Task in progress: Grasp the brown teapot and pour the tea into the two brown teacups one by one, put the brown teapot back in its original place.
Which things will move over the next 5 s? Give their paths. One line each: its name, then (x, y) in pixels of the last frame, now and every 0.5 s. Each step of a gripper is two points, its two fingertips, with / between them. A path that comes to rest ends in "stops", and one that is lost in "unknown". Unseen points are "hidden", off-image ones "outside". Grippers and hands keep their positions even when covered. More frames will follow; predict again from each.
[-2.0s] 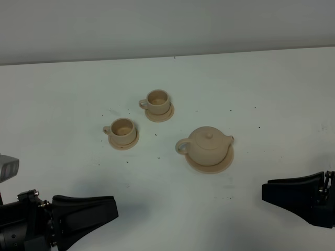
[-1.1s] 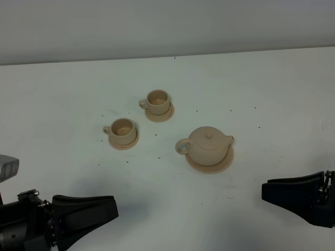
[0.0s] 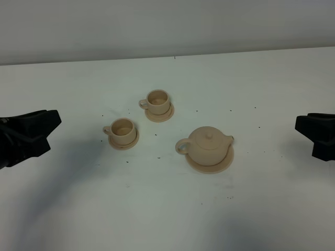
left gripper: (60, 118)/(48, 115) (56, 118)/(42, 116) (66, 145)/(53, 142) (47, 146)/(39, 145) (32, 144)/(26, 145) outside outside outside outside outside outside
right gripper: (296, 123)/(308, 118) (297, 123)/(308, 118) (296, 123)/(308, 118) (296, 123)/(308, 118) (296, 124)/(308, 119) (295, 125)/(307, 119) (294, 126)/(306, 121) (294, 128)/(305, 123) stops

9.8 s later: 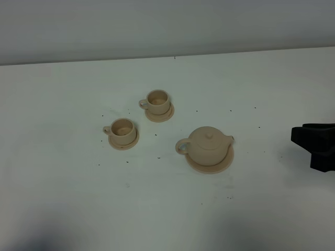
right gripper: (292, 134)/(303, 129) (290, 131)/(301, 126) (266, 128)/(275, 123) (244, 124)/(254, 119) (213, 128)/(220, 124) (181, 132)/(186, 128) (156, 136)/(159, 132) (150, 140)/(152, 137) (147, 148)/(149, 144) (157, 148)/(158, 144) (167, 153)/(167, 149)

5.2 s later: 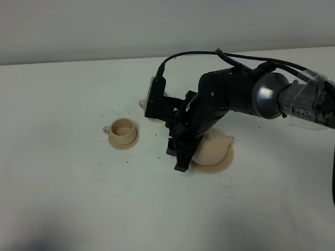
brown teapot: (206, 146) (206, 146) (209, 146) (211, 146) (212, 146) (212, 148) (214, 149) stops
right gripper: (171, 154)/(172, 150) (169, 165)/(170, 161) (174, 169)/(174, 165) (181, 176)/(180, 171) (187, 183)/(186, 178) (198, 187)/(195, 181) (207, 186)/(204, 180) (211, 186)/(208, 181) (215, 168)/(221, 160) (220, 147)/(234, 135) (221, 150)/(239, 140)

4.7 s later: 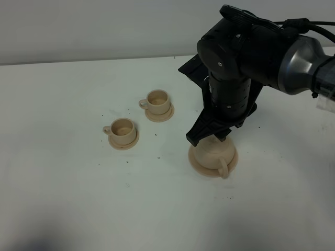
right gripper: (221, 140)/(239, 127) (221, 156)/(238, 148) (220, 165)/(235, 160) (221, 167)/(236, 162) (223, 169)/(237, 163) (221, 170)/(235, 165) (220, 171)/(234, 165) (223, 173)/(234, 167) (224, 175)/(235, 170) (224, 174)/(235, 170) (224, 171)/(235, 166)

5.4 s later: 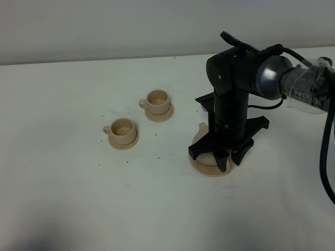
right gripper: (223, 171)/(238, 165) (223, 171)/(238, 165) (221, 172)/(237, 164) (221, 170)/(236, 164) (225, 173)/(234, 168) (226, 174)/(234, 170) (228, 170)/(235, 166) (229, 165)/(236, 161) (227, 169)/(234, 165) (224, 171)/(237, 165) (222, 172)/(239, 163)

